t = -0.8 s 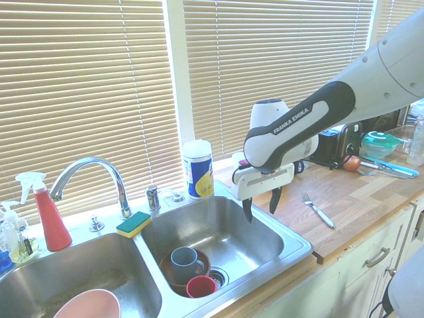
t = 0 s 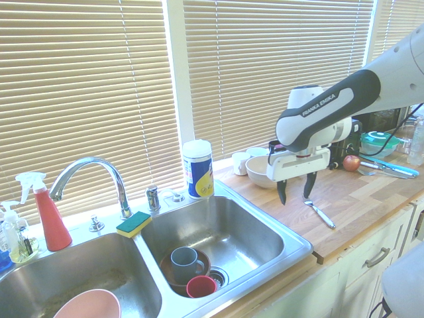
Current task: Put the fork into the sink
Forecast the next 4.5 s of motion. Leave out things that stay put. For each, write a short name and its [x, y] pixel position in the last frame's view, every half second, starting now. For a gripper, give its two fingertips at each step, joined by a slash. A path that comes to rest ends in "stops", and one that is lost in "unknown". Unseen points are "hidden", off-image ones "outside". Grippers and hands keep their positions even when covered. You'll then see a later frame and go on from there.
silver fork: [319, 211] [319, 211] [319, 211] [319, 211] [319, 211] [316, 202] [265, 196] [224, 210] [223, 240] [227, 260]
robot gripper: [284, 205]/[305, 198] [301, 212]/[323, 207] [313, 217]/[333, 214] [316, 219]/[332, 216] [319, 218]/[328, 217] [317, 209]/[323, 207] [266, 201]/[271, 199] [227, 216]/[232, 214] [226, 247]/[231, 244] [229, 266]/[233, 264]

